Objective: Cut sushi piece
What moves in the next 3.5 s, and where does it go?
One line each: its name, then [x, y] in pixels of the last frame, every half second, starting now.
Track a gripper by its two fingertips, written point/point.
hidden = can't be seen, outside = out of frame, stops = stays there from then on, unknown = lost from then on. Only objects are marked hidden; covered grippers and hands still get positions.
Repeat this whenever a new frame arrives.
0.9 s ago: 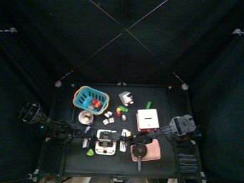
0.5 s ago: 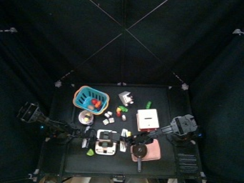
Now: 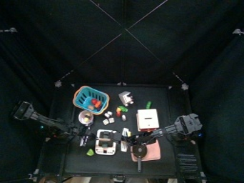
robot's left gripper: [98, 140]/[97, 141] [97, 144]/[97, 145] stops

